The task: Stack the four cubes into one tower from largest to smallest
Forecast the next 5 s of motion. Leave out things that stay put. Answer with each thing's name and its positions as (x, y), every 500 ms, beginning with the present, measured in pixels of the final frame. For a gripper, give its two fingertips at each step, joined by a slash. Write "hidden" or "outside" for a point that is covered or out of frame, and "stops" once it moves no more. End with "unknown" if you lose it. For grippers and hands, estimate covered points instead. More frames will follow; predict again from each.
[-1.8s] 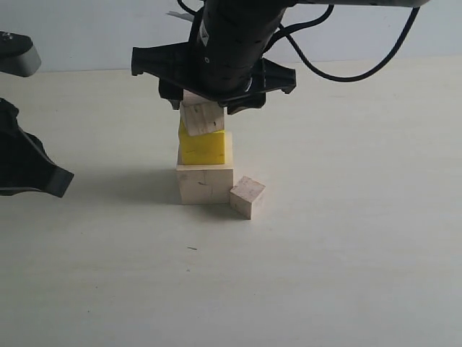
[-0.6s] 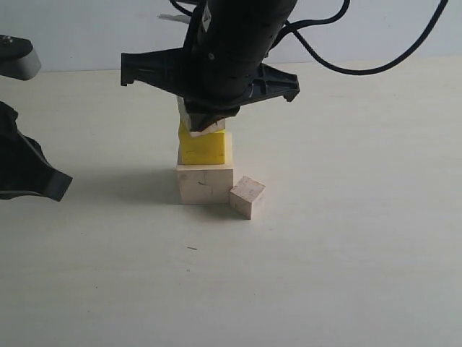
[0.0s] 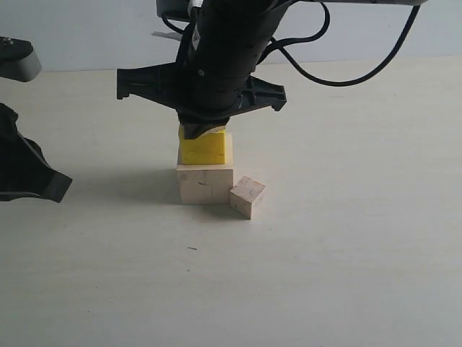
robot's left gripper: (59, 191)/(60, 191) (59, 192)/(59, 192) (59, 192)/(59, 192) (58, 192)/(59, 192) (58, 192)/(59, 192) (58, 192)/(59, 193) (59, 197)/(59, 197) (56, 202)/(57, 202) (58, 199)/(58, 199) (64, 198)/(64, 198) (65, 198)/(65, 199)
robot's right gripper: (188, 133)/(188, 133) (193, 137)/(194, 137) (188, 137)/(188, 137) (187, 128)/(187, 128) (191, 135)/(192, 135) (248, 121)/(248, 121) (277, 186)/(278, 186) (273, 208)/(273, 208) (257, 199)/(281, 173) (256, 202)/(283, 169) (255, 211)/(283, 180)

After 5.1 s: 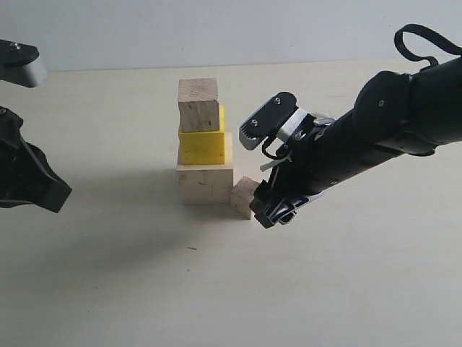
small wooden cube: (247, 197) (247, 197) (247, 197) (247, 197) (248, 194) (252, 175) (258, 134) (265, 94) (243, 69) (211, 57) (197, 46)
robot's left gripper: (65, 198)/(65, 199) (66, 198)/(66, 198) (66, 198)/(67, 198) (67, 197)/(67, 197) (68, 195)/(68, 195) (68, 195)/(68, 195) (68, 195)/(68, 195) (69, 195)/(70, 195) (71, 196)/(72, 197) (77, 199)/(77, 199) (77, 199)/(78, 199)
robot's right gripper: (255, 211)/(283, 179) (252, 208)/(282, 176) (244, 209)/(273, 177) (246, 211)/(275, 180) (245, 214)/(275, 185) (251, 207)/(269, 189) (290, 196)/(308, 174) (297, 124)/(324, 107) (241, 54)/(276, 51) (196, 78)/(239, 75) (185, 46)/(227, 43)

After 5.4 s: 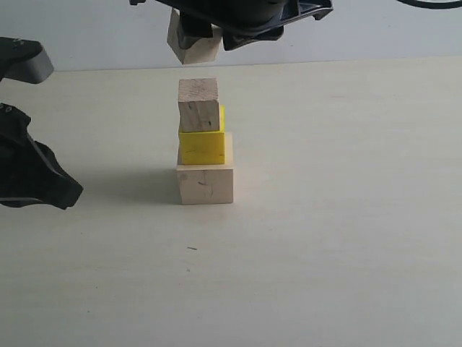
small wooden cube: (193, 39) (194, 45) (198, 64) (196, 74) (194, 49) (198, 47) (199, 58) (198, 63) (198, 68) (196, 77) (196, 82)
robot's right gripper: (181, 42)/(225, 44) (176, 68)/(217, 69) (191, 50)/(234, 53) (175, 72)/(216, 75) (180, 62)/(221, 65) (184, 57)/(226, 57) (179, 68)/(220, 67) (178, 68)/(218, 68) (180, 66)/(222, 65) (175, 65)/(227, 64) (171, 72)/(225, 73)

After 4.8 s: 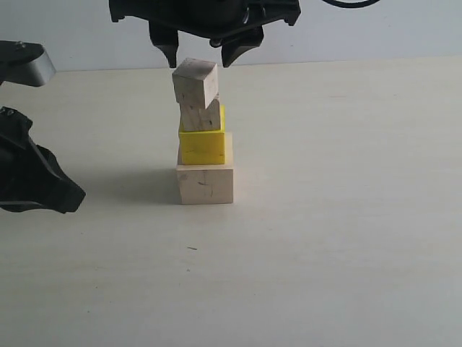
robot's left gripper: (80, 203)/(81, 204) (80, 205)/(81, 205) (81, 206)/(81, 206) (81, 206)/(81, 206) (81, 206)/(81, 206) (81, 205)/(81, 206) (82, 202)/(82, 202) (83, 202)/(83, 203) (82, 207)/(82, 208) (82, 212)/(83, 212) (85, 215)/(86, 215)
robot's right gripper: (172, 62)/(225, 63) (163, 83)/(217, 84) (161, 87)/(214, 83) (162, 58)/(215, 55) (202, 118)/(238, 111) (202, 147)/(235, 138) (172, 77)/(210, 56) (221, 34)/(256, 10) (205, 23)/(246, 8) (177, 68)/(219, 59) (198, 77)/(225, 51)

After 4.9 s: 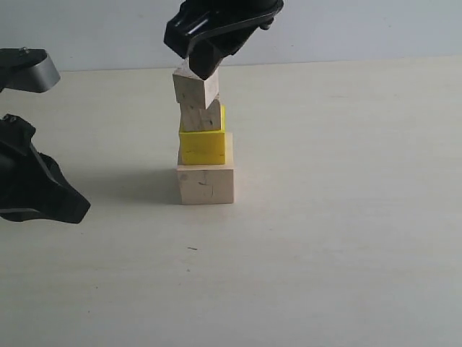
small wooden cube: (196, 82) (196, 82) (197, 83) (197, 84) (197, 68) (195, 43) (194, 34) (195, 49) (194, 56) (204, 42) (211, 51)
robot's right gripper: (196, 74)/(226, 50) (192, 86)/(214, 50) (181, 95)/(207, 54) (183, 104)/(205, 70) (192, 93)/(209, 66) (185, 63)/(208, 38) (177, 29)/(219, 30) (173, 52)/(214, 49) (175, 64)/(214, 60) (180, 1)/(225, 1) (188, 59)/(228, 55)

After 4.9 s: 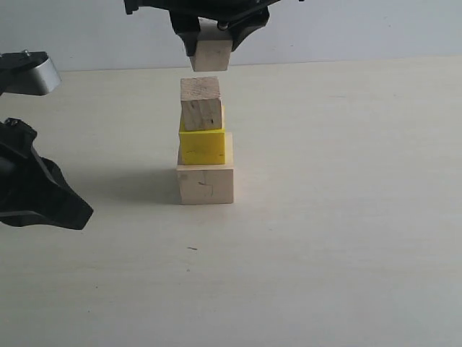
small wooden cube: (212, 49) (207, 56) (202, 64) (199, 65) (198, 58) (197, 51) (197, 58) (209, 19) (211, 46) (208, 66) (205, 67)
robot's right gripper: (189, 51)/(230, 47) (186, 68)/(225, 64) (179, 62)/(218, 60) (179, 68)/(217, 66) (178, 68)/(217, 66) (177, 60)/(216, 58) (176, 60)/(216, 58) (182, 36)/(223, 32) (188, 49)/(230, 47) (179, 62)/(219, 59) (181, 69)/(219, 66)

